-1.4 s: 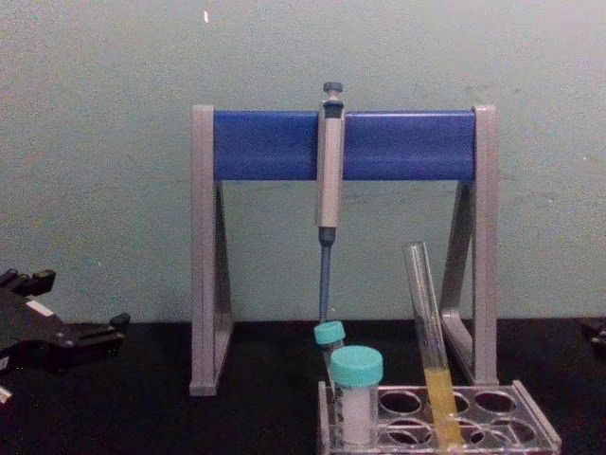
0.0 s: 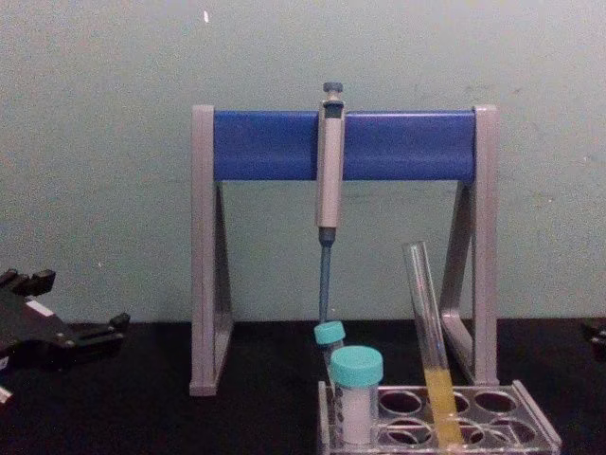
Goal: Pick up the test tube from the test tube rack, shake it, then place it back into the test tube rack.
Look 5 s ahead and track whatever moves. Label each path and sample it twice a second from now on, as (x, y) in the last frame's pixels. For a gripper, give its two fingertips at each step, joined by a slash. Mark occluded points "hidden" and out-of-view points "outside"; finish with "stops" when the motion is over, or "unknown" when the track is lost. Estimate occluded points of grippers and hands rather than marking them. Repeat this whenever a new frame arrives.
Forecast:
robot's right gripper: (588, 325)/outside (589, 317)/outside (545, 296)/outside (477, 288)/(534, 253) (421, 304)/(472, 268) (399, 313)/(448, 278) (393, 319)/(442, 285) (394, 320)/(443, 285) (401, 312)/(433, 290) (414, 304)/(426, 296) (414, 304)/(426, 296)

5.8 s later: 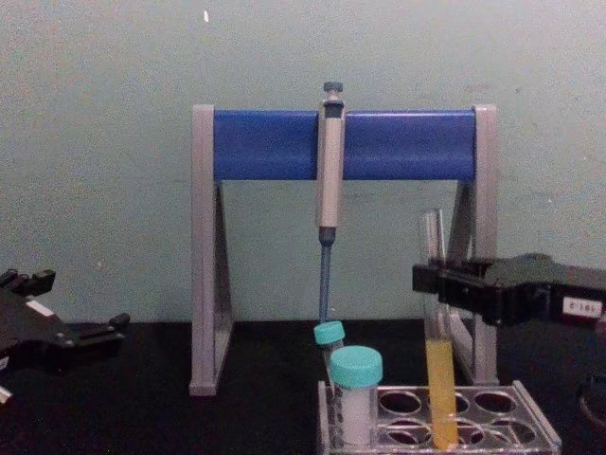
glass test tube with yellow liquid: (438, 330) (453, 252) (456, 235) (441, 232) (485, 242) (505, 228) (507, 215) (520, 229) (532, 243) (532, 254) (513, 261)
robot's right gripper: (419, 273)/(431, 266) (444, 193)/(456, 189) (449, 180)/(462, 176) (431, 175)/(443, 170) (469, 189)/(477, 182) (504, 173)/(516, 164) (481, 156)/(494, 153) (466, 154)/(475, 153) (513, 198)/(519, 192) (513, 183)/(524, 176) (459, 179)/(471, 173)

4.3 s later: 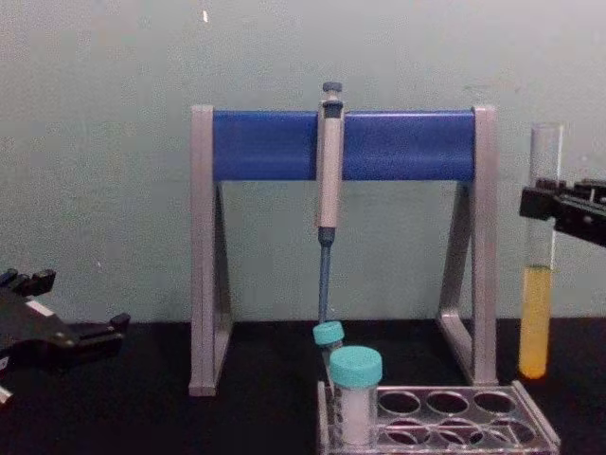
glass test tube with yellow liquid: (540, 251) (520, 258) (501, 265) (483, 267) (470, 254) (457, 240) (471, 256) (511, 244) (486, 228) (466, 234) (460, 247)
robot's right gripper: (525, 196)/(534, 188) (481, 180)/(493, 174) (450, 171)/(459, 166) (489, 209)/(495, 200) (493, 196)/(505, 188) (454, 179)/(467, 173) (455, 191)/(462, 185) (507, 190)/(517, 182) (480, 174)/(493, 169) (450, 169)/(461, 165) (448, 189)/(459, 183)

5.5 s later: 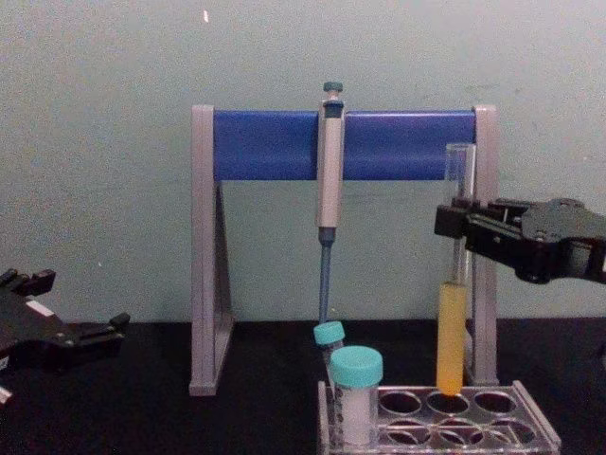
glass test tube with yellow liquid: (454, 269) (449, 290) (446, 301) (443, 315) (440, 330) (437, 346) (437, 356) stops
robot's right gripper: (442, 215)/(452, 207) (434, 237)/(445, 229) (431, 249)/(442, 241) (428, 264)/(439, 255) (425, 277)/(435, 268) (420, 296)/(430, 287) (420, 304)/(430, 295) stops

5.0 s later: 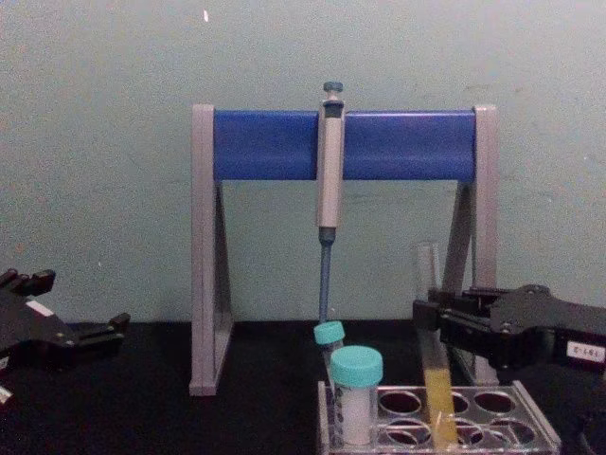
robot's right gripper: (419, 309)/(432, 298) (407, 318)/(438, 289) (403, 323)/(445, 285) (420, 272)/(467, 239) (495, 252)/(561, 233) (505, 318)/(572, 299) stops

